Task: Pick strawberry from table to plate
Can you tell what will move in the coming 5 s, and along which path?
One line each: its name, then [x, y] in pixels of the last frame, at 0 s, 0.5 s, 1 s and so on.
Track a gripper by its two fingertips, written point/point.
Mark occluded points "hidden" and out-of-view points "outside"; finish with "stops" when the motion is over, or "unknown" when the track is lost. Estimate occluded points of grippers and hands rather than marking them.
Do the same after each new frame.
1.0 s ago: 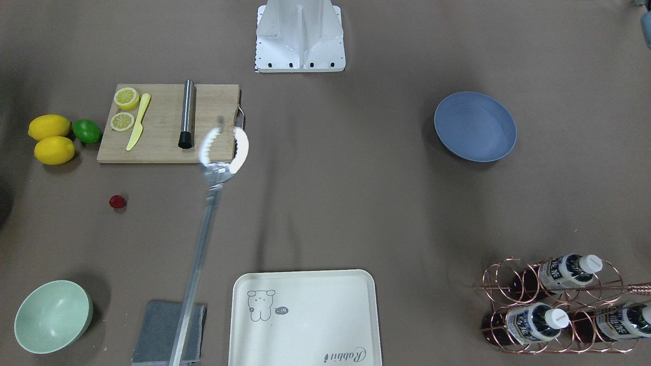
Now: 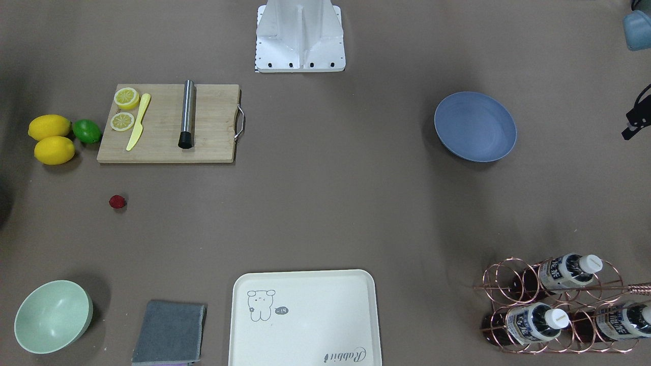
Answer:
blue plate: [475, 126] [475, 126] [475, 126] [475, 126] [459, 130] [412, 142] [361, 145] [308, 142] [303, 144] [300, 146] [298, 147]
red strawberry: [118, 202] [118, 202] [118, 202] [118, 202] [118, 202] [118, 202] [118, 202] [118, 202] [118, 202] [118, 202] [152, 194]
robot's left gripper: outside/[625, 137] [613, 139]/[578, 133] [549, 136]/[521, 128] [522, 133]/[501, 126] [505, 129]/[503, 129] [461, 141]/[460, 141] [382, 143]/[381, 143] [347, 139]/[345, 139] [339, 138]/[338, 138] [343, 138]/[332, 137] [353, 136]/[326, 133]
robot's right gripper: outside outside outside outside outside [1, 204]/outside [68, 215]/[25, 227] [111, 213]/[71, 222] [130, 208]/[94, 216] [129, 205]/[105, 211] [132, 201]/[120, 204]

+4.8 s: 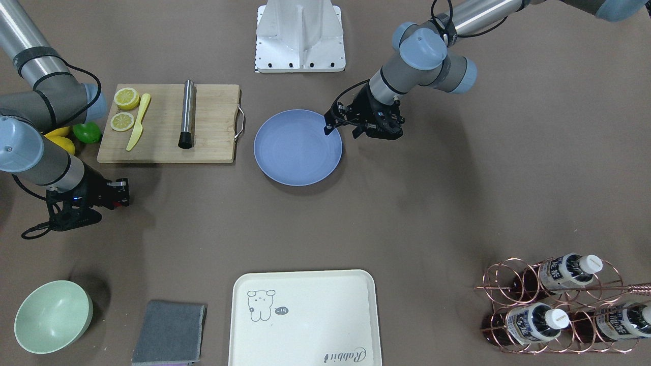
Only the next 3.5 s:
red strawberry: [118, 202] [196, 182] [271, 162] [295, 151] stops
robot's left gripper: [350, 137]/[327, 134] [355, 139]/[328, 136] [390, 160]/[363, 157] [417, 169]/[389, 165] [448, 174]/[420, 170] [542, 172]/[509, 166] [638, 152]/[601, 144] outside
robot's right gripper: [126, 204]/[113, 207] [168, 197]/[156, 200] [270, 166]/[259, 167] [296, 152]/[281, 154] [267, 166]/[231, 170] [93, 195]/[50, 204] outside outside

